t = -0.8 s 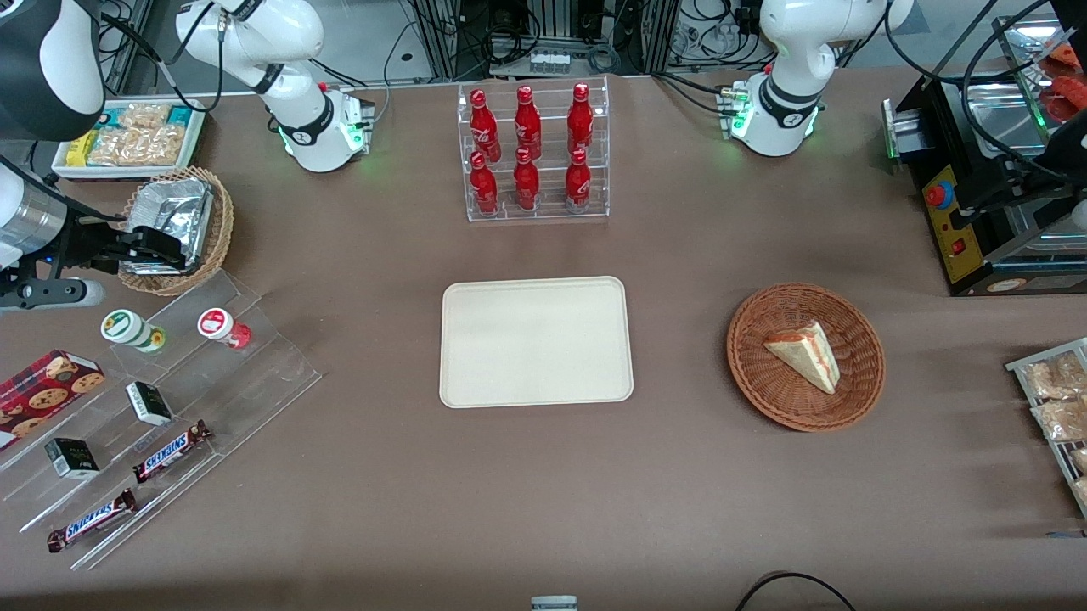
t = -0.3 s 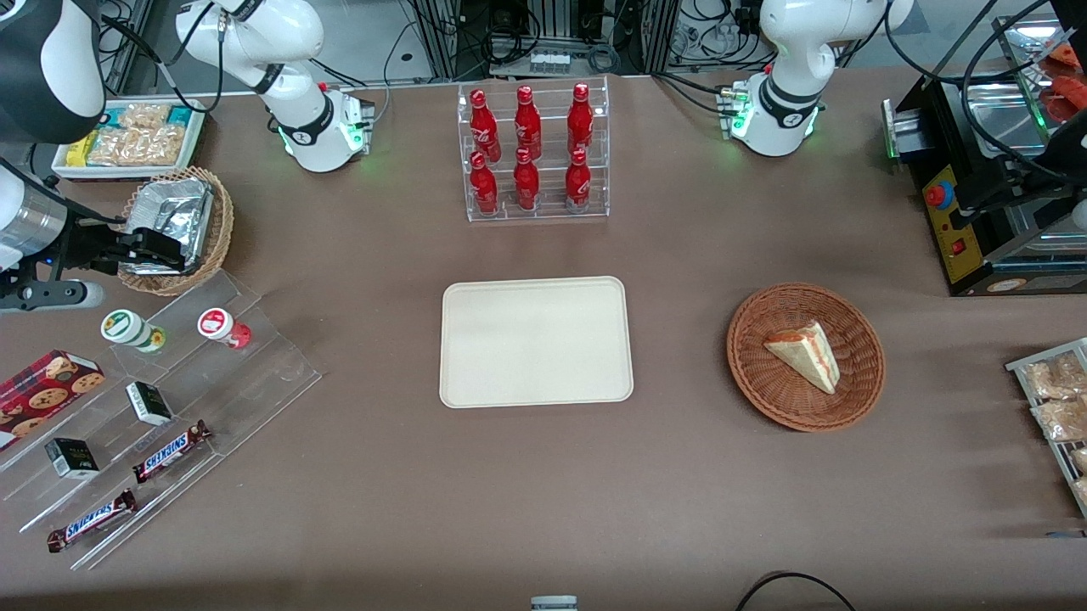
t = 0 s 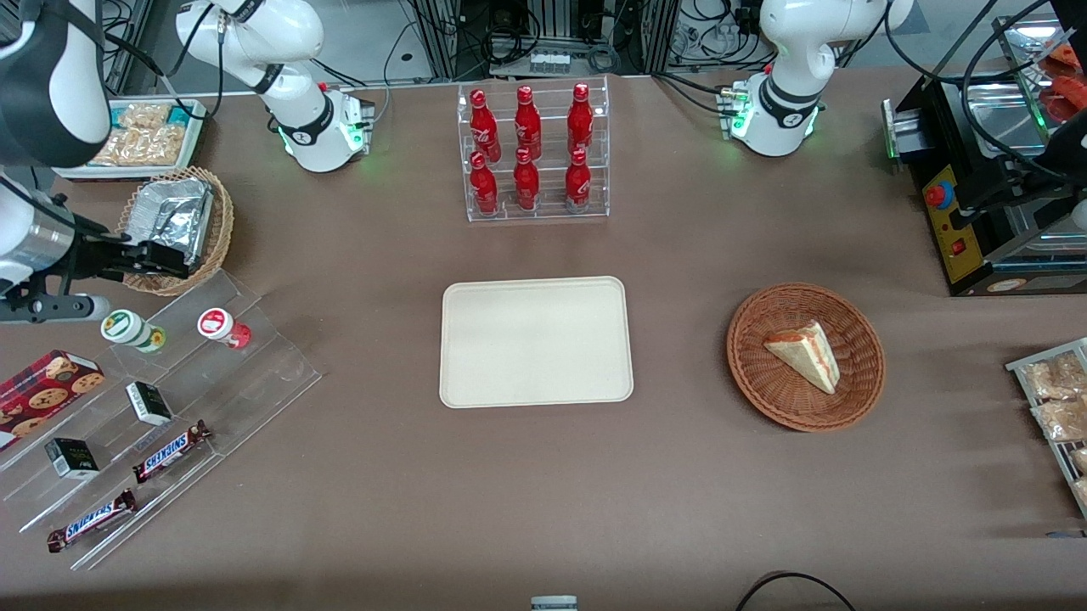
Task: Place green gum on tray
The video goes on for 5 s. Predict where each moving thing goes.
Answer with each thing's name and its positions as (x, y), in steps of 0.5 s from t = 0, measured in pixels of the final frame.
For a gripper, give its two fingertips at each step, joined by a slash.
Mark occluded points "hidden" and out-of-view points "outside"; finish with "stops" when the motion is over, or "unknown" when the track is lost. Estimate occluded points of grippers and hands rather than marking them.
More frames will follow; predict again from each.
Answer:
green gum canister: (133, 331) (133, 331) (133, 331) (133, 331) (133, 331) (133, 331) (133, 331) (138, 327) (176, 322) (244, 318) (334, 312)
gripper: (125, 276)/(185, 273) (118, 304)/(174, 293) (99, 325)/(149, 295) (83, 333)/(128, 297) (88, 337)/(132, 300) (99, 344)/(141, 308) (117, 341)/(142, 319) (118, 337)/(143, 314) (151, 330)/(178, 308) (226, 322)/(256, 304) (313, 307)/(345, 297)

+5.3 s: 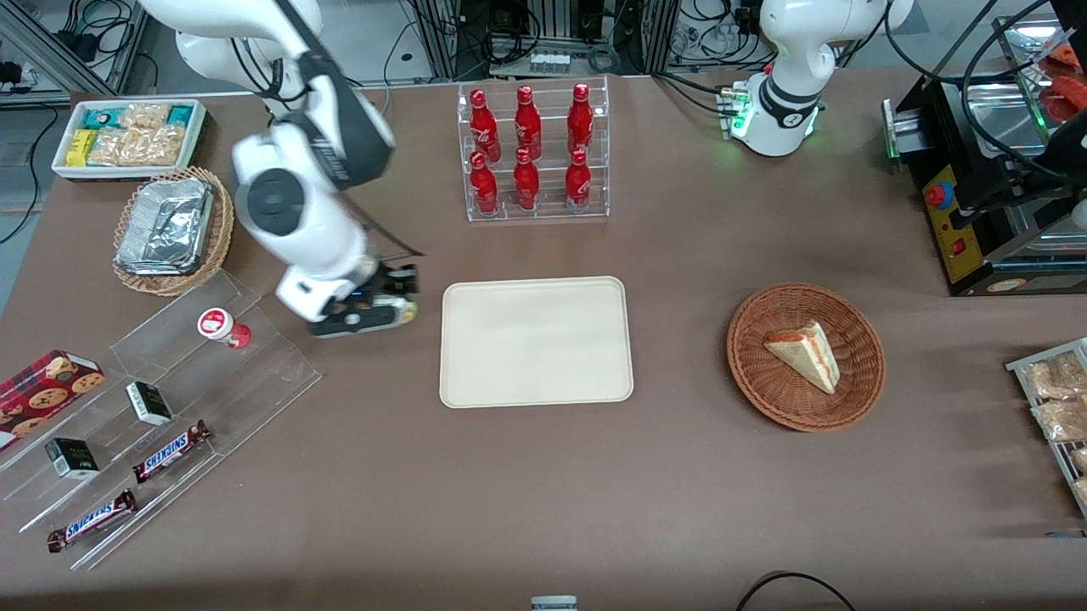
green gum canister: (394, 311) (477, 317) (503, 328) hidden hidden hidden hidden (518, 343) stops
gripper: (375, 303)/(407, 297) (463, 313)/(494, 313) (496, 332)/(524, 333) (507, 339)/(535, 340) (505, 340)/(535, 342) (498, 342)/(542, 342) (496, 335)/(543, 336) (469, 327)/(518, 326) (409, 328)/(461, 323) (324, 335)/(380, 333) (223, 335)/(279, 336)

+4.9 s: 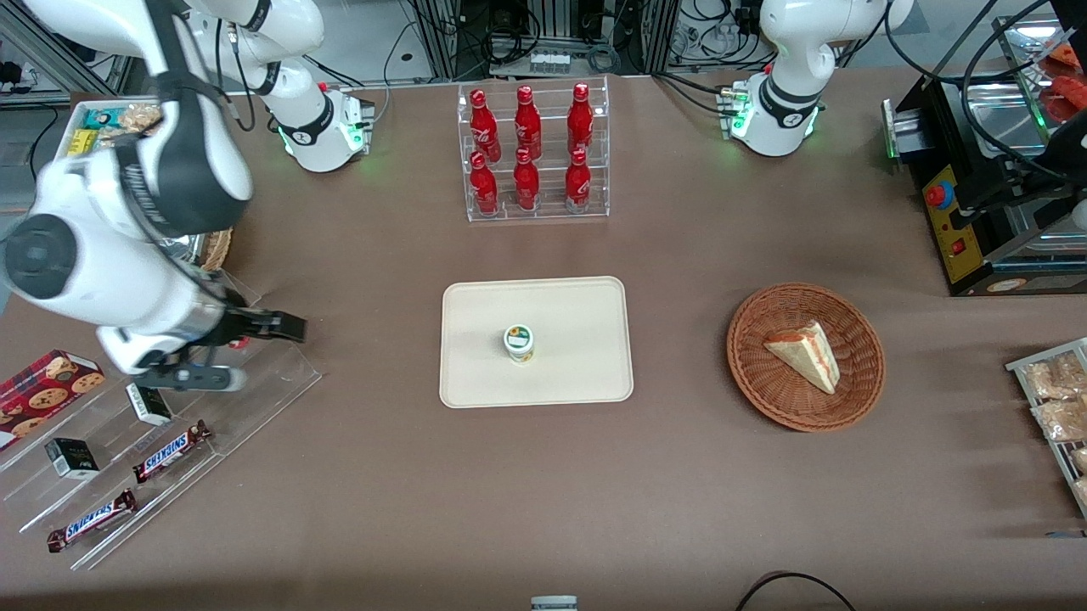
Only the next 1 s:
gripper: (244, 335)/(300, 337) (170, 312)/(226, 312) (108, 266)/(169, 266)

